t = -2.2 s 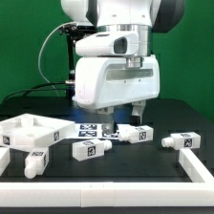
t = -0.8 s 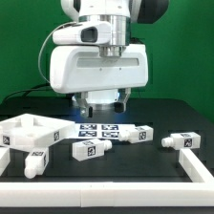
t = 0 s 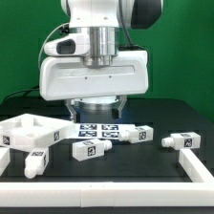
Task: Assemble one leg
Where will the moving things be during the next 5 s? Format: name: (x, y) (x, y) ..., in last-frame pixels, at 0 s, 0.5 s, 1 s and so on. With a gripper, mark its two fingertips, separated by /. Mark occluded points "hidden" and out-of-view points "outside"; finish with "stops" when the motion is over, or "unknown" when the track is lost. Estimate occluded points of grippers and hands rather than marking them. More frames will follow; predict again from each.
white table leg with tags: (91, 149) (91, 149) (91, 149) (90, 149) (88, 146) (89, 138) (85, 133) (86, 134) (89, 135) stops
gripper: (79, 122)/(112, 119) (74, 126)/(106, 126) (71, 129)/(101, 130) (69, 149)/(96, 152) (77, 150)/(89, 152) (82, 135)/(94, 135) (80, 135)/(92, 135) (78, 136)/(89, 138) (78, 138)/(96, 139) (60, 112)/(88, 112) (48, 116)/(76, 114)

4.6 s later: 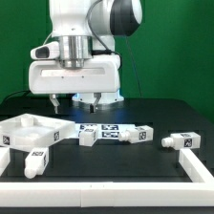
white square tabletop: (30, 132) (30, 132) (30, 132) (30, 132) (30, 132) (30, 132) (29, 132) (42, 111) (62, 112) (89, 120) (114, 133)
gripper: (61, 113)/(89, 113) (38, 116)/(67, 113) (26, 114)/(53, 110) (10, 131)/(28, 122) outside/(17, 132) outside/(17, 138) (6, 144)/(9, 142) (9, 120)/(11, 119) (37, 121)/(40, 121) (44, 121)/(46, 120) (69, 137)/(72, 137)

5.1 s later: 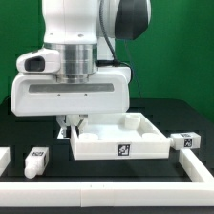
white square tabletop: (117, 136) (139, 157) (151, 166) stops
gripper: (69, 137)/(72, 137) (89, 158)/(92, 158) (101, 169)/(104, 169) (103, 173)/(106, 173) (96, 171)/(113, 172) (89, 150)/(124, 151) (74, 126)/(107, 127) (76, 120)/(108, 122) (76, 121)/(106, 123) (76, 121)/(103, 124) (71, 126)/(98, 129)

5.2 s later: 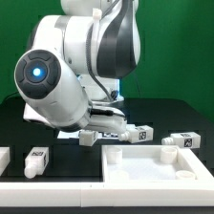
white table leg with tags: (89, 135) (89, 135) (88, 135) (92, 122) (102, 108) (115, 100) (146, 96) (164, 102) (177, 110) (188, 124) (194, 138)
gripper: (71, 128)/(99, 131) (73, 132)/(99, 136) (78, 134)/(94, 136) (82, 118)/(94, 119) (90, 115)/(103, 116) (110, 91)/(125, 90) (127, 90)/(143, 89) (145, 88)/(162, 87) (172, 102)/(190, 102) (184, 120)/(201, 119) (184, 126)/(201, 125)

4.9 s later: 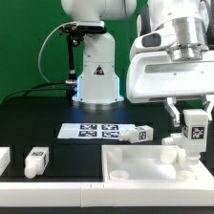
white table leg with tags: (195, 136) (191, 149) (187, 152) (188, 156) (188, 157) (188, 157) (190, 157) (188, 157) stops
gripper: (185, 125)/(202, 124) (181, 137)/(198, 136) (177, 141)/(194, 141) (179, 147)/(195, 146) (171, 145)/(206, 143) (174, 146)/(212, 143) (179, 148)/(209, 146) (181, 151)/(199, 151) (180, 150)/(193, 154) (168, 150)/(198, 153) (165, 150)/(206, 149)

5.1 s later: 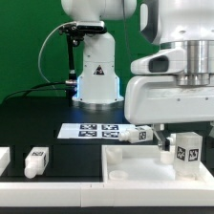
gripper: (169, 151)/(207, 148) (178, 150)/(199, 149) (179, 151)/(197, 152) (176, 150)/(188, 154) (169, 147)/(208, 151) (167, 151)/(207, 150) (180, 152)/(198, 151) (178, 151)/(195, 154) (180, 150)/(188, 155) (174, 149)/(208, 157) (167, 152)/(207, 154)

